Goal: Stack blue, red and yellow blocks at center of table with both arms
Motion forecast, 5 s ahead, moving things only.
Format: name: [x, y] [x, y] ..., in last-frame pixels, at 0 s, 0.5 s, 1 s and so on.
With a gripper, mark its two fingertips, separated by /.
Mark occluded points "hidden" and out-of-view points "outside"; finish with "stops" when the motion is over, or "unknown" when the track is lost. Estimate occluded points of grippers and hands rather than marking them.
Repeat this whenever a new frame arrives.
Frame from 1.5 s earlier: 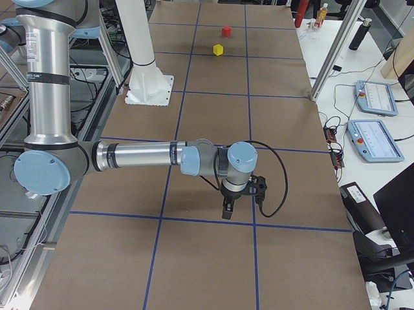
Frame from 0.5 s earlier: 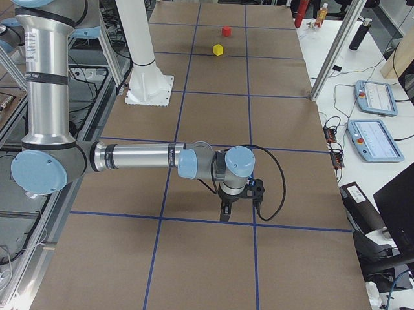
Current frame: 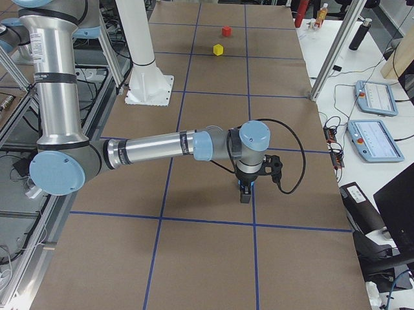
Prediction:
blue block: [246, 181] [246, 181] [246, 181] [246, 181] [246, 181] [246, 181] [246, 181] [246, 181] [250, 180] [255, 178] [252, 146]
robot's right gripper: [239, 182]/[240, 203] [247, 168]/[251, 188] [246, 161]/[254, 177] [245, 162]/[256, 177] [249, 164]/[261, 178] [246, 169]/[258, 183] [242, 171]/[253, 185] [239, 174]/[251, 188] [241, 178]/[250, 189] [251, 176]/[257, 186] [265, 135]/[271, 145]

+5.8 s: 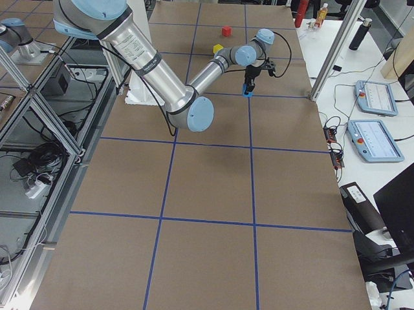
blue block: [247, 91] [244, 90] [240, 89] [237, 90] [237, 92] [237, 92] [237, 92] hidden hidden hidden hidden
robot's left gripper: outside outside outside outside outside outside [239, 5]/[239, 10] [236, 20]/[232, 25] [235, 23]/[228, 29] [231, 27]/[225, 31] [229, 29]/[223, 33]
robot's right gripper: [245, 88]/[246, 95] [242, 88]/[242, 93] [238, 87]/[238, 92] [235, 87]/[236, 92] [236, 87]/[237, 95] [243, 81]/[243, 91] [255, 93]/[258, 105] [263, 113]/[268, 127] [264, 118]/[269, 132] [263, 119]/[269, 134] [263, 121]/[268, 135]

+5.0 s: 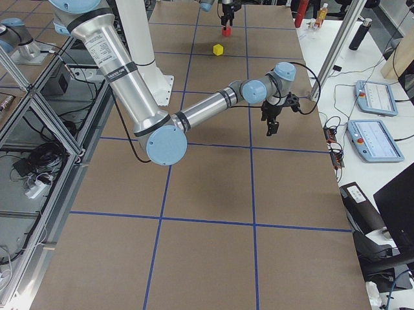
red block: [226, 31] [226, 31] [226, 31] [227, 31] [228, 30] [231, 28] [234, 25] [236, 28] [237, 44] [237, 59] [238, 70]
robot's left gripper: [229, 29]/[223, 33] [229, 30]/[223, 34] [228, 31]/[222, 35] [227, 31]/[221, 35] [226, 33]/[223, 35] [226, 31]/[222, 32] [228, 23]/[226, 25] [233, 27]/[232, 30] [231, 48]/[230, 53] [233, 64]/[233, 68] [235, 73]/[236, 78]
robot's right gripper: [263, 121]/[268, 135] [262, 122]/[268, 136] [262, 121]/[267, 135] [262, 120]/[267, 134] [261, 121]/[266, 135] [261, 120]/[266, 134] [262, 122]/[267, 136] [264, 130]/[269, 145] [266, 151]/[273, 168] [259, 175]/[265, 195] [252, 185]/[257, 206]

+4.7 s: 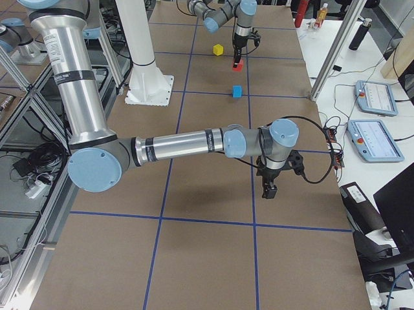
red block: [237, 65] [239, 72] [240, 80] [239, 82] stops
robot's left gripper: [234, 67]/[234, 72] [235, 75]/[236, 80] [236, 79]/[237, 84] [234, 81]/[235, 87] [234, 82]/[234, 87] [234, 82]/[235, 88] [235, 82]/[235, 87] [235, 79]/[236, 88] [240, 69]/[241, 78] [234, 46]/[231, 54] [228, 40]/[222, 47]

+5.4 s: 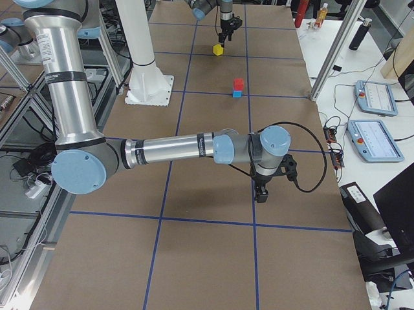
yellow block: [218, 50] [218, 50] [218, 50] [218, 50] [218, 50] [218, 50] [217, 49] [221, 49] [226, 51] [231, 57] [236, 66]
robot's left gripper: [228, 43]/[222, 49] [226, 45]/[220, 51] [223, 48]/[217, 54] [223, 49]/[216, 55] [222, 49]/[216, 55] [220, 48]/[215, 54] [219, 50]/[216, 53] [218, 44]/[215, 48] [222, 44]/[221, 49] [234, 57]/[234, 62] [235, 66]/[236, 71]

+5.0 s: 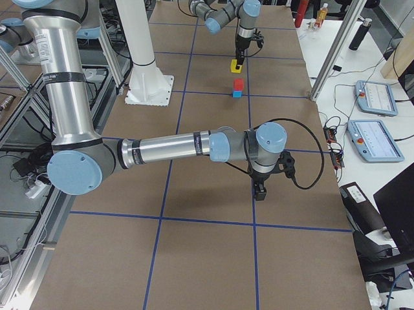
yellow block: [236, 66] [237, 73] [237, 74] stops
robot's left gripper: [235, 66]/[236, 71] [235, 72]/[236, 77] [237, 73]/[238, 78] [237, 73]/[238, 79] [238, 75]/[239, 80] [238, 75]/[239, 81] [238, 75]/[239, 81] [238, 76]/[238, 81] [237, 76]/[238, 81] [238, 72]/[238, 82] [242, 60]/[242, 69]

